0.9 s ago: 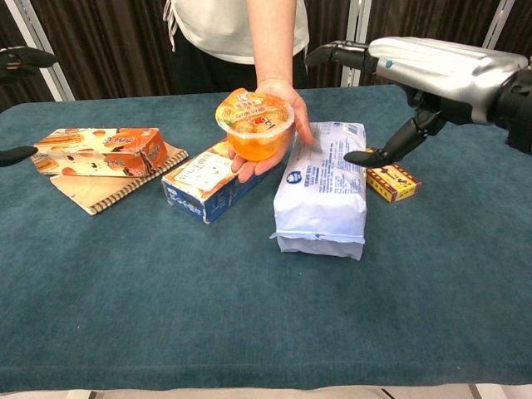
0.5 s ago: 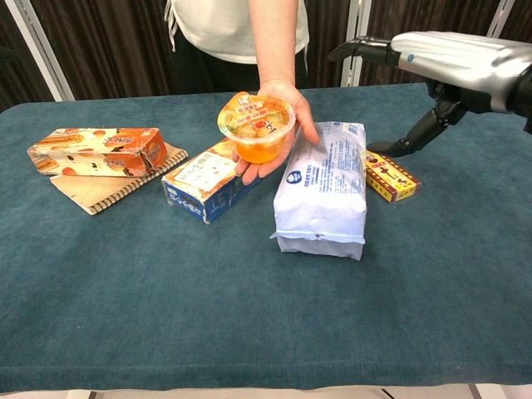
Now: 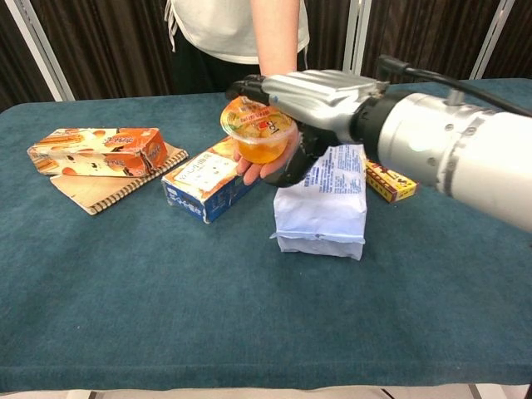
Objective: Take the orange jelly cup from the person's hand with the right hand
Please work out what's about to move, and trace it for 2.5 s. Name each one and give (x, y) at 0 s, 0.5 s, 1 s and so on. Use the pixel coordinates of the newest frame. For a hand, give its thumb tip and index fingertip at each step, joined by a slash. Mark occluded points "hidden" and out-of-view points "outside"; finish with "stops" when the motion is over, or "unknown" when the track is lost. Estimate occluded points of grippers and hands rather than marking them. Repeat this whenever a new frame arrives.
orange jelly cup: (258, 129) (252, 126) (284, 86) (351, 63) (515, 124) (514, 204)
right robot hand: (264, 180)/(227, 96) (239, 167)/(214, 104) (263, 121)/(246, 68) (323, 94)/(311, 51) (486, 153)/(469, 112) (490, 233)/(455, 169)
person's hand: (319, 141)/(262, 177) (316, 140)/(256, 177) (323, 139)/(262, 175) (329, 137)/(267, 174) (331, 135)/(268, 173) (335, 135)/(274, 174)

